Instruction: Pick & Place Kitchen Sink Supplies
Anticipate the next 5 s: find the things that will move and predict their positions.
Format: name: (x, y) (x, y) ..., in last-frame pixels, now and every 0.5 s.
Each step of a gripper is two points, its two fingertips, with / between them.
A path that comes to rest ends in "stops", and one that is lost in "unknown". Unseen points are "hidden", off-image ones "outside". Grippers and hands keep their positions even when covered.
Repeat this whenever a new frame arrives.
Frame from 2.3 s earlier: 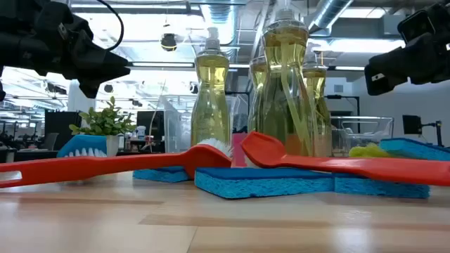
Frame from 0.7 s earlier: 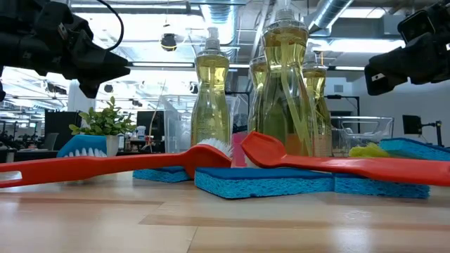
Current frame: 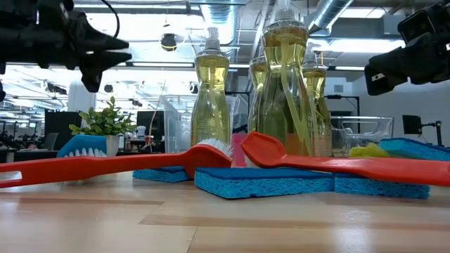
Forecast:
left gripper: (129, 45)/(132, 56) (126, 16)/(130, 30) (135, 15)/(138, 29) (147, 21)/(150, 34) (160, 27)/(161, 39) stops
right gripper: (369, 61)/(366, 68) (366, 42)/(365, 68) (359, 36)/(358, 60) (351, 33)/(349, 51) (343, 30)/(340, 42) (330, 39)/(328, 53) (323, 40)/(323, 53) (316, 43)/(318, 55) (310, 46)/(314, 56) (304, 49)/(309, 58) (303, 51)/(307, 59)

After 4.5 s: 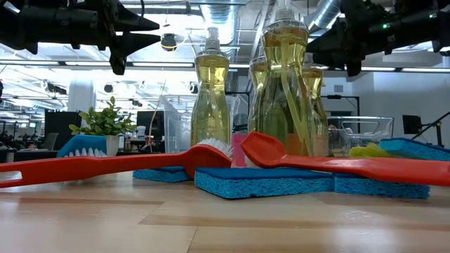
yellow dish soap bottle: (310, 109) (309, 109) (309, 109) (307, 107) (305, 84) (303, 62) (302, 44) (289, 37) (267, 37) (246, 38) (222, 52)
right gripper: (304, 49)/(309, 58) (303, 51)/(307, 59) (302, 53)/(305, 60) (300, 53)/(302, 59) (296, 29)/(298, 34) (292, 10)/(295, 15) outside outside outside (233, 0)/(236, 1) (214, 11)/(218, 13)

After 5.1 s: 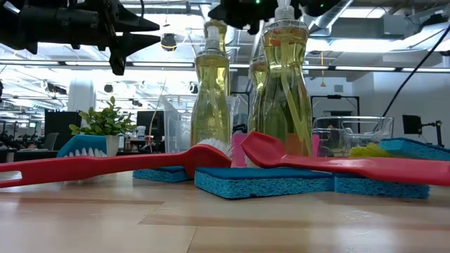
yellow dish soap bottle: (217, 56) (208, 76) (207, 94) (212, 107) (215, 113) stops
right gripper: (207, 14)/(212, 18) (197, 31)/(203, 34) (193, 52)/(200, 54) (203, 65)/(211, 66) (207, 70)/(219, 72) (207, 70)/(224, 73) (214, 69)/(230, 71) (222, 69)/(235, 70) (234, 62)/(246, 63) (260, 35)/(272, 37) (290, 4)/(301, 3)

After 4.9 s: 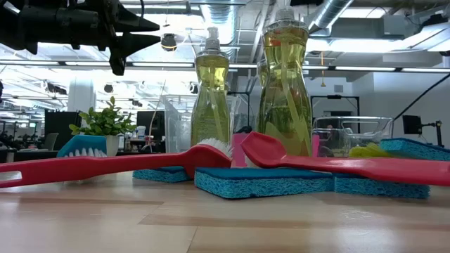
yellow dish soap bottle: (212, 105) (212, 105) (212, 105) (212, 105) (212, 105) (212, 105) (215, 105) (217, 105) (218, 100) (218, 82) (208, 31)
left gripper: (160, 27)/(161, 39) (163, 23)/(164, 34) (189, 38)/(187, 47) (199, 43)/(197, 52) (200, 37)/(198, 51) (209, 35)/(203, 49) (223, 39)/(213, 50) (229, 39)/(219, 47) (229, 33)/(220, 39) (223, 20)/(216, 25) (204, 0)/(198, 0)

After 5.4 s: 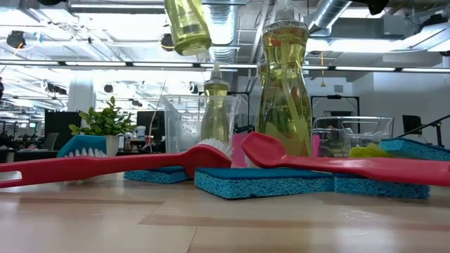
yellow dish soap bottle: (184, 7) (170, 15) (177, 41) (189, 68) (201, 95) (211, 117) stops
left gripper: outside outside (172, 0)/(165, 2) (187, 26)/(180, 28) (201, 53)/(194, 55) (212, 74)/(205, 76) (212, 74)/(205, 77) (213, 72)/(202, 76) (212, 63)/(201, 71) (209, 35)/(202, 45) (206, 6)/(202, 19)

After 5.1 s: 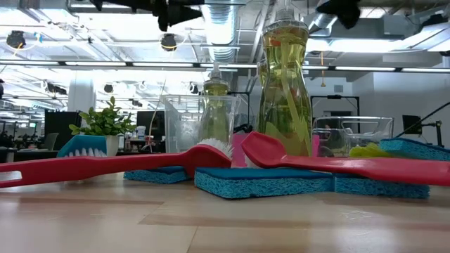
yellow dish soap bottle: (274, 106) (274, 106) (274, 106) (275, 106) (277, 106) (279, 98) (267, 82) (235, 73) (203, 64) (187, 71) (193, 94)
left gripper: (205, 1)/(202, 13) (223, 1)/(224, 15) (262, 25)/(259, 38) (273, 35)/(266, 48) (280, 43)/(272, 53) (280, 36)/(273, 43) (267, 20)/(261, 26) (240, 17)/(233, 22) (213, 14)/(205, 17) (200, 26)/(192, 28) (207, 51)/(199, 53)
right gripper: (318, 0)/(316, 9) (300, 0)/(296, 18) (337, 0)/(335, 0) outside outside outside outside outside outside outside outside

